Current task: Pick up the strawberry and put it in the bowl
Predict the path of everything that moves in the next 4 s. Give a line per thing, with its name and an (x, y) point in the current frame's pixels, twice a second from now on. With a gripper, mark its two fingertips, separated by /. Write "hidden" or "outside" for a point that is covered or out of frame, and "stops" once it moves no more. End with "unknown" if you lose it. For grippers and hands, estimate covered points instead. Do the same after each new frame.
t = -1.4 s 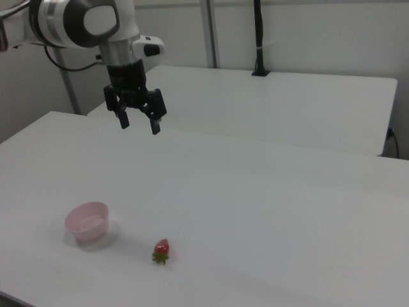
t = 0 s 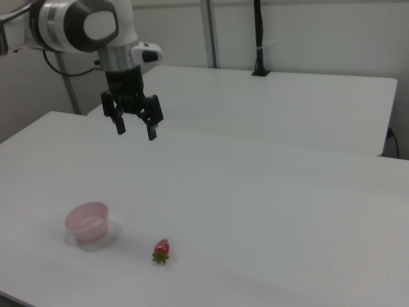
red strawberry: (161, 251) (161, 251) (161, 251) (162, 251) (159, 250) (150, 247) (125, 238) (100, 230) (82, 223)
black robot gripper: (121, 133)/(152, 139) (128, 181)/(159, 185) (137, 212)/(165, 215) (147, 241)/(172, 241) (150, 246)/(170, 246) (144, 241)/(162, 242) (121, 224)/(143, 225) (97, 206)/(124, 208) (79, 193)/(109, 195)

